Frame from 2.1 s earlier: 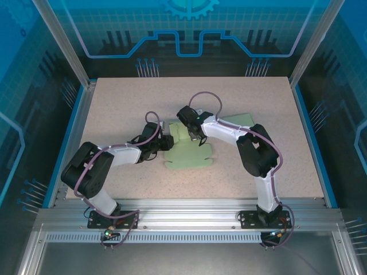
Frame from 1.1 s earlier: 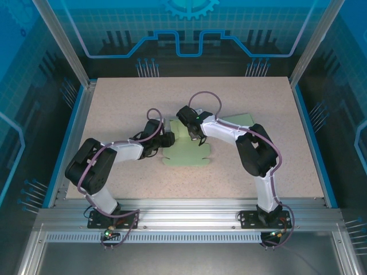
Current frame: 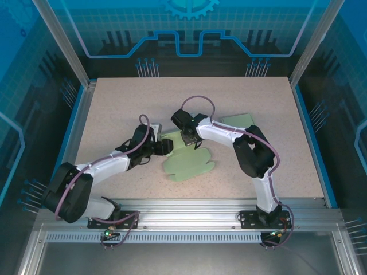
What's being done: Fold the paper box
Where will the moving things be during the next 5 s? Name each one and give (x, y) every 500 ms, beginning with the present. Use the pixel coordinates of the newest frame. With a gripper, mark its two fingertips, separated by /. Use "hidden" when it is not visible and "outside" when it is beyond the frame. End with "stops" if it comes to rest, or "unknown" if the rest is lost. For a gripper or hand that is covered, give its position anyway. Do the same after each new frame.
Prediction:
light green paper box with lid flap: (185, 155) (183, 154) (178, 150) (177, 149) (183, 149) (186, 147) (186, 144) (189, 144) (202, 140) (207, 137) (206, 136)
robot's left gripper: (159, 143)/(171, 144) (160, 151)/(167, 151) (158, 147)/(160, 146) (154, 144)/(157, 143) (150, 139)/(168, 132) (137, 143)/(153, 134) (146, 142)/(156, 136) (157, 147)/(162, 144) (185, 163)/(192, 162) (176, 137)/(185, 135) (178, 146)/(188, 146)
robot's right gripper: (194, 138)/(195, 138) (194, 138)/(195, 138) (191, 138)/(192, 138) (187, 133)/(188, 133) (190, 135)/(191, 135) (191, 140)/(195, 132) (183, 132)/(190, 120) (194, 112)/(209, 102) (233, 135)/(253, 136) (231, 151)/(250, 154) (220, 134)/(235, 134)

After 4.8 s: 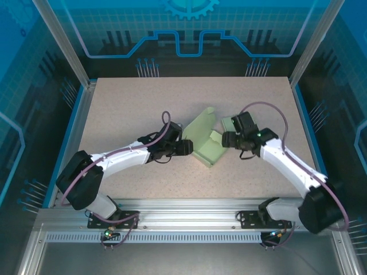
light green paper box with lid flap: (205, 137) (207, 134) (205, 132) (202, 130) (201, 130) (200, 129) (200, 128) (200, 127) (198, 124) stops
robot's left gripper: (178, 148)/(190, 147) (184, 137)/(185, 137) (180, 128)/(180, 128) (180, 128)/(180, 128) (178, 127)/(178, 127) (177, 125)/(177, 125) (178, 125)/(178, 125) (177, 126)/(178, 126) (178, 125)/(178, 126) (173, 127)/(174, 127) (176, 124)/(176, 124)
robot's right gripper: (227, 140)/(242, 142) (215, 137)/(229, 135) (214, 138)/(225, 137) (210, 142)/(219, 141) (213, 144)/(215, 143) (211, 141)/(217, 138) (208, 136)/(215, 133) (212, 135)/(216, 133) (213, 132)/(215, 130) (213, 130)/(215, 129) (214, 134)/(216, 133)

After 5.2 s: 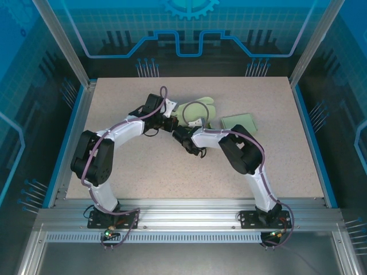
robot's left gripper: (176, 124)/(177, 124) (176, 124)/(176, 124) (173, 124)/(176, 125) (165, 117)/(176, 121) (164, 138)/(178, 137) (176, 145)/(187, 144) (178, 143)/(186, 142) (174, 140)/(178, 140) (171, 139)/(173, 139) (167, 136)/(169, 137) (161, 139)/(168, 141)
robot's right gripper: (215, 134)/(216, 133) (213, 135)/(218, 132) (207, 134)/(215, 131) (202, 132)/(214, 128) (209, 134)/(220, 132) (211, 134)/(221, 132) (212, 135)/(222, 134) (209, 136)/(217, 135) (205, 138)/(212, 137) (200, 137)/(207, 136) (198, 138)/(206, 137)

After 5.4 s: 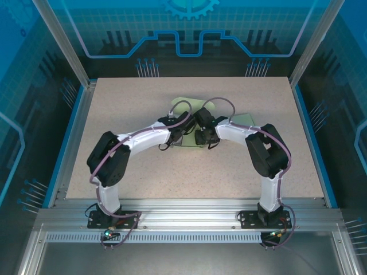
robot's left gripper: (161, 136)/(173, 138) (161, 140)/(175, 142) (159, 131)/(171, 129) (159, 120)/(170, 120) (162, 121)/(172, 122) (164, 121)/(173, 122) (164, 121)/(173, 121) (164, 123)/(173, 123) (168, 126)/(177, 126) (170, 128)/(178, 128) (170, 128)/(178, 128)
robot's right gripper: (200, 140)/(208, 139) (199, 140)/(208, 139) (200, 136)/(210, 134) (185, 137)/(195, 135) (175, 144)/(183, 143) (176, 142)/(182, 142) (177, 143)/(181, 143) (176, 141)/(182, 143) (176, 140)/(183, 141) (179, 138)/(184, 140) (178, 135)/(180, 136)

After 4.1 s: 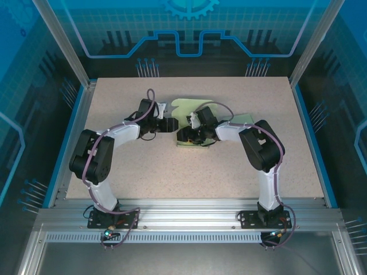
light green paper box with lid flap: (194, 122) (195, 119) (195, 117) (195, 117) (196, 118) (196, 118) (195, 117) (196, 117) (198, 117) stops
robot's left gripper: (169, 126)/(178, 125) (170, 128)/(178, 128) (170, 128)/(179, 128) (175, 125)/(180, 124) (175, 129)/(178, 129) (174, 132)/(177, 131) (174, 123)/(179, 121) (176, 127)/(180, 126) (178, 127)/(181, 126) (176, 131)/(179, 130) (173, 129)/(177, 128)
robot's right gripper: (177, 139)/(183, 141) (179, 138)/(184, 139) (178, 135)/(180, 136) (179, 135)/(180, 135) (179, 135)/(181, 136) (180, 135)/(183, 135) (180, 134)/(181, 135) (180, 134)/(182, 135) (181, 134)/(186, 136) (183, 133)/(186, 135) (182, 131)/(184, 132)

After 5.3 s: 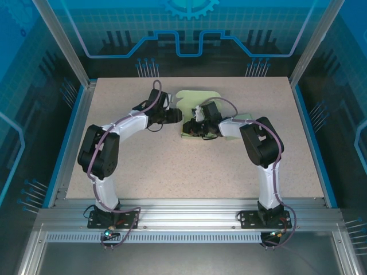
light green paper box with lid flap: (198, 114) (197, 115) (198, 115) (201, 116) (200, 115) (197, 114) (195, 113) (196, 114) (198, 118) (194, 121) (193, 123)
robot's left gripper: (171, 118)/(179, 117) (172, 102)/(181, 105) (183, 106)/(184, 107) (183, 109)/(184, 109) (182, 109)/(183, 109) (180, 108)/(181, 108) (178, 106)/(179, 107) (180, 109)/(181, 110) (179, 117)/(179, 117) (174, 115)/(175, 115) (173, 117)/(173, 117)
robot's right gripper: (182, 131)/(184, 132) (182, 132)/(183, 133) (183, 133)/(187, 134) (183, 130)/(189, 130) (182, 133)/(185, 134) (178, 130)/(182, 132) (177, 129)/(178, 129) (178, 131)/(187, 133) (184, 126)/(195, 127) (208, 126)/(220, 128) (208, 128)/(220, 133)

